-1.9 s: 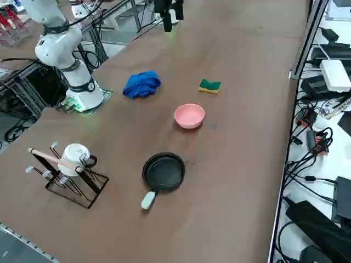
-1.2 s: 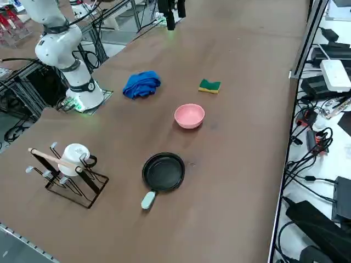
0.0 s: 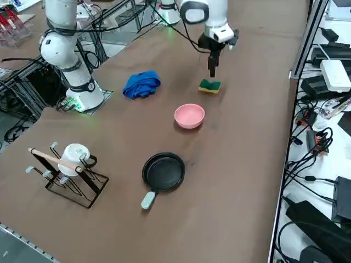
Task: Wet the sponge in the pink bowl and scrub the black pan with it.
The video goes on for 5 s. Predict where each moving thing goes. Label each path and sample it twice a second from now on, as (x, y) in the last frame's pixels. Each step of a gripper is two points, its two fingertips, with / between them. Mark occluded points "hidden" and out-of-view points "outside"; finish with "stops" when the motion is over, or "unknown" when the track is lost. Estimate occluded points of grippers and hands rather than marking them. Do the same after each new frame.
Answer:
green and yellow sponge: (210, 86) (210, 86) (207, 86) (204, 86) (201, 86) (194, 96) (188, 106) (189, 111) (189, 116) (180, 128) (168, 143)
gripper: (213, 76)/(217, 65) (210, 86)/(214, 76) (208, 91)/(211, 82) (208, 89)/(209, 87) (202, 87)/(203, 86) (194, 92)/(194, 91) (187, 111)/(187, 110) (187, 120)/(187, 119) (188, 121)/(189, 121) (186, 108)/(187, 107) (172, 129)/(172, 128)

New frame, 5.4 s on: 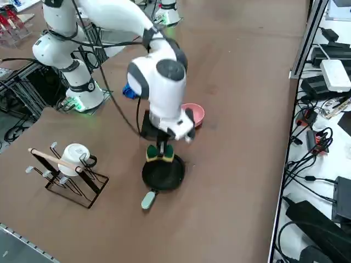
green and yellow sponge: (160, 153) (163, 162) (166, 171) (165, 168) (164, 164) (167, 166) (170, 168) (168, 171) (161, 174) (155, 177) (158, 172)
gripper: (160, 154)/(160, 153) (152, 174)/(152, 173) (161, 178)/(161, 177) (170, 164)/(169, 163) (158, 165)/(158, 164) (154, 180)/(154, 179) (166, 180)/(166, 178) (169, 165)/(169, 164) (159, 165)/(159, 163) (152, 176)/(152, 175) (163, 182)/(162, 180)

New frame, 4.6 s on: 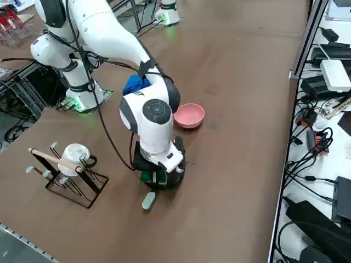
green and yellow sponge: (153, 178) (160, 171) (166, 164) (166, 168) (163, 176) (166, 175) (177, 159) (188, 128) (200, 97) (205, 82) (206, 80)
gripper: (153, 180)/(153, 178) (167, 178)/(167, 177) (170, 161)/(170, 160) (159, 166)/(159, 165) (158, 181)/(158, 179) (169, 178)/(169, 177) (175, 165)/(175, 164) (178, 143)/(178, 142) (199, 99)/(199, 98) (206, 79)/(206, 78) (203, 83)/(203, 82)

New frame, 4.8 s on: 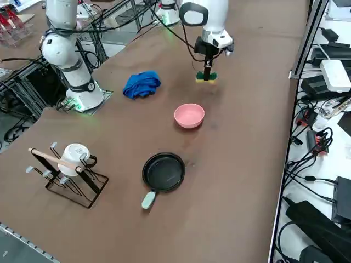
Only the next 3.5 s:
green and yellow sponge: (206, 78) (207, 82) (207, 85) stops
gripper: (206, 79)/(206, 78) (203, 86)/(203, 85) (206, 86)/(207, 85) (205, 89)/(207, 85) (211, 80)/(215, 69) (212, 58)/(215, 45) (198, 44)/(202, 32) (172, 36)/(181, 23)

